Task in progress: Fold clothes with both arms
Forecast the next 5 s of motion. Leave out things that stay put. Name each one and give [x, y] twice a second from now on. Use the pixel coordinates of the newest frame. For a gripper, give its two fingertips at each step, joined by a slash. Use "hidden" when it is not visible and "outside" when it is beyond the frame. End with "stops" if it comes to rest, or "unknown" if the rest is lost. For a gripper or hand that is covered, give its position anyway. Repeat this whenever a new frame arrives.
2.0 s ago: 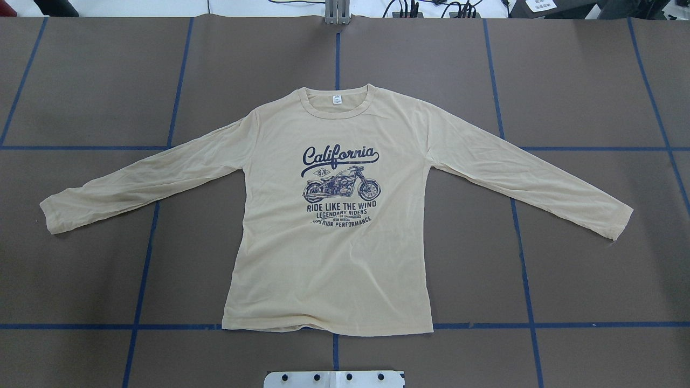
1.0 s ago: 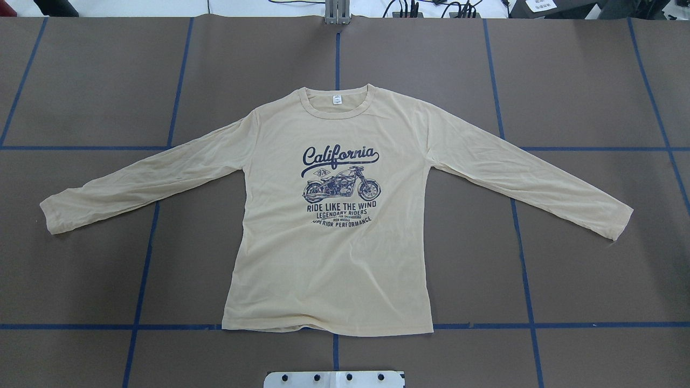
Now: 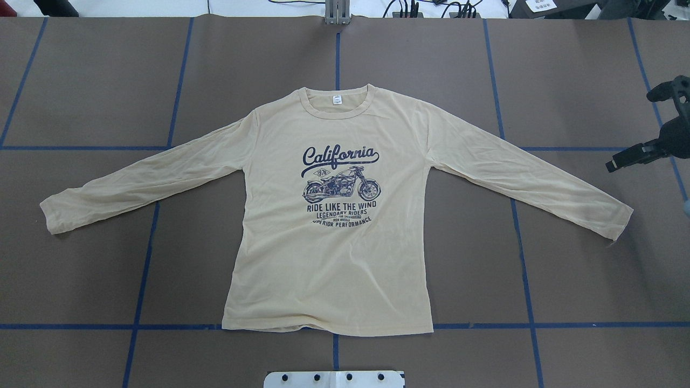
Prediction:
cream long-sleeve shirt: [336, 208] [336, 208] [336, 208] [336, 208] [336, 208] [336, 208] [336, 207] [332, 205] [324, 205] [312, 204] [307, 208]
robot's right gripper: [610, 168]/[642, 160] [609, 207]/[641, 200] [603, 213]/[634, 206] [604, 218]/[634, 212] [606, 219]/[634, 214] [617, 207]/[619, 207] [610, 191]/[611, 191] [546, 135]/[546, 135] [463, 90]/[463, 90] [352, 48]/[353, 49] [282, 81]/[283, 81]

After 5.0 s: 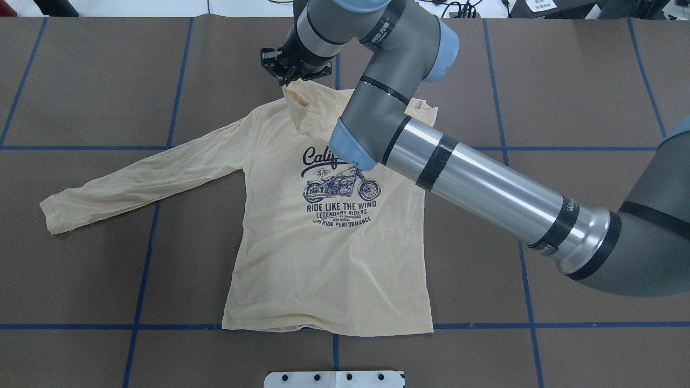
robot's left gripper: outside outside outside outside outside outside [11, 165]/[49, 160] [35, 190]/[73, 184] [37, 201]/[74, 196] [49, 203]/[68, 200] [58, 203]/[59, 203]
robot's right gripper: [281, 82]/[282, 83] [269, 104]/[269, 104] [265, 110]/[266, 110] [242, 107]/[267, 111] [246, 104]/[288, 114] [315, 118]/[359, 121] [414, 137]/[460, 135] [475, 158]/[524, 151] [479, 175]/[527, 169] [475, 180]/[523, 174] [475, 180]/[523, 174]

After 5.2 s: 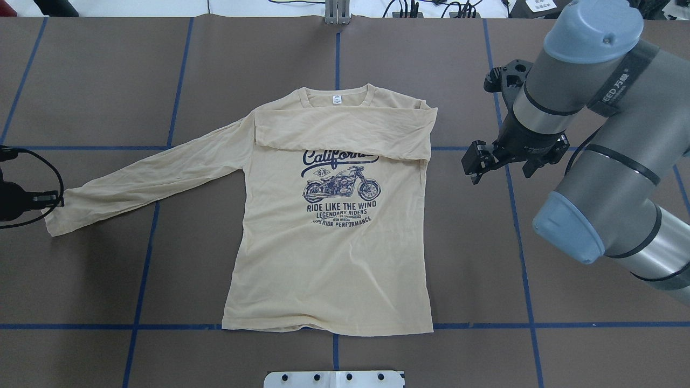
cream long-sleeve shirt: [307, 210] [307, 210] [307, 210] [307, 210] [307, 210] [307, 210] [307, 210] [308, 210] [312, 210] [321, 210] [330, 210]
robot's left gripper: [56, 203]/[60, 202] [31, 206]/[63, 202] [30, 209]/[60, 205] [37, 209]/[57, 207] [38, 209]/[57, 207] [38, 210]/[56, 208] [48, 208]/[49, 208] [59, 203]/[59, 203] [99, 179]/[99, 179] [194, 106]/[194, 106] [307, 64]/[307, 64]
robot's right gripper: [475, 181]/[522, 175] [472, 184]/[520, 177] [467, 187]/[515, 181] [467, 187]/[515, 181] [467, 187]/[514, 181] [467, 187]/[515, 181] [467, 187]/[515, 181] [469, 187]/[516, 181] [475, 190]/[523, 184] [488, 197]/[536, 191] [497, 202]/[545, 196]

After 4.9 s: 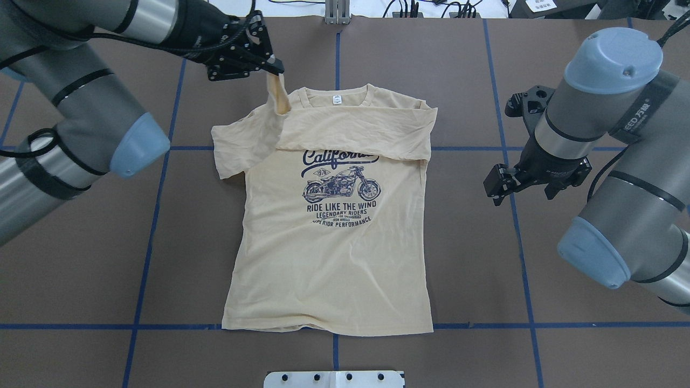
robot's left gripper: [282, 69]/[282, 68] [350, 74]/[350, 74] [369, 112]/[369, 112] [386, 139]/[386, 139] [397, 150]/[412, 142] [368, 154]/[399, 137] [297, 154]/[328, 137] [247, 164]/[281, 149] [205, 181]/[242, 169] stops
robot's right gripper: [496, 202]/[544, 196] [498, 203]/[546, 197] [497, 203]/[544, 197] [491, 200]/[538, 194] [486, 197]/[531, 191] [474, 193]/[520, 187] [429, 214]/[472, 211] [401, 253]/[444, 249] [394, 290]/[436, 287] [392, 311]/[435, 308] [397, 313]/[435, 310]

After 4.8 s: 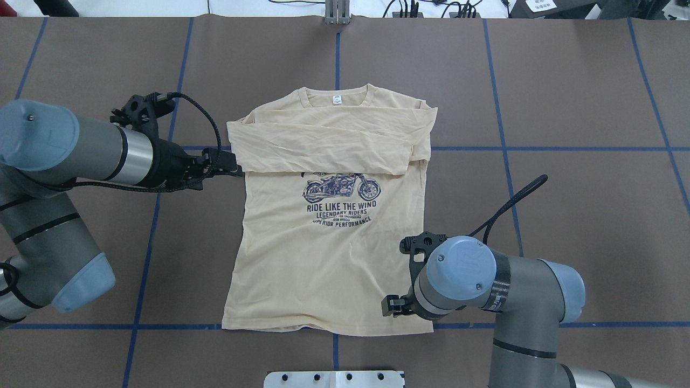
robot's left gripper: [204, 184]/[241, 172] [205, 184]/[241, 172] [205, 184]/[241, 173] [205, 184]/[242, 173] [205, 185]/[242, 174] [205, 186]/[242, 175] [193, 197]/[230, 186] [180, 248]/[218, 238] [198, 296]/[240, 286] [210, 317]/[248, 309] [215, 317]/[245, 311]
robot's right gripper: [395, 313]/[436, 309] [401, 314]/[434, 311] [406, 315]/[433, 313] [407, 316]/[433, 314] [412, 317]/[428, 316] [418, 317]/[420, 317] [416, 317]/[416, 317] [409, 313]/[409, 313] [406, 308]/[406, 308] stops

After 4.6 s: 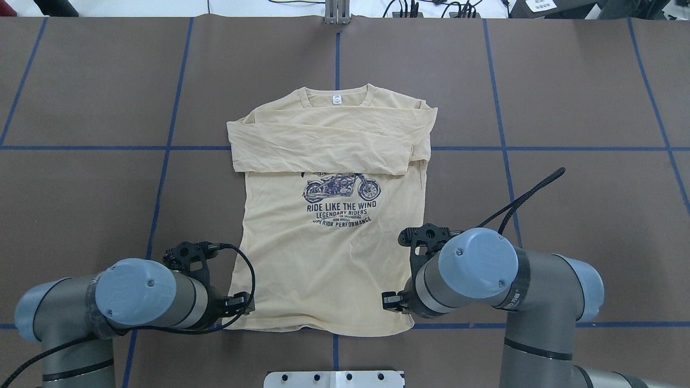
cream long-sleeve shirt: [332, 211] [332, 211] [332, 211] [332, 211] [332, 213] [333, 230] [332, 253] [330, 212] [329, 183] [326, 172] [326, 169]
robot's left gripper: [211, 317]/[247, 309] [218, 318]/[243, 312] [218, 321]/[242, 316] [231, 319]/[232, 318] [228, 320]/[229, 320] [229, 355]/[230, 355] [235, 386]/[236, 386] [239, 292]/[240, 292] [219, 175]/[220, 175] [232, 129]/[233, 129] [243, 119]/[244, 119]
robot's right gripper: [404, 309]/[404, 309] [403, 308]/[403, 308] [404, 307]/[404, 307] [404, 306]/[404, 306] [410, 308]/[410, 308] [442, 322]/[442, 322] [455, 336]/[455, 336] [443, 257]/[443, 257] [439, 158]/[440, 158] [413, 102]/[414, 102] [403, 97]/[403, 97]

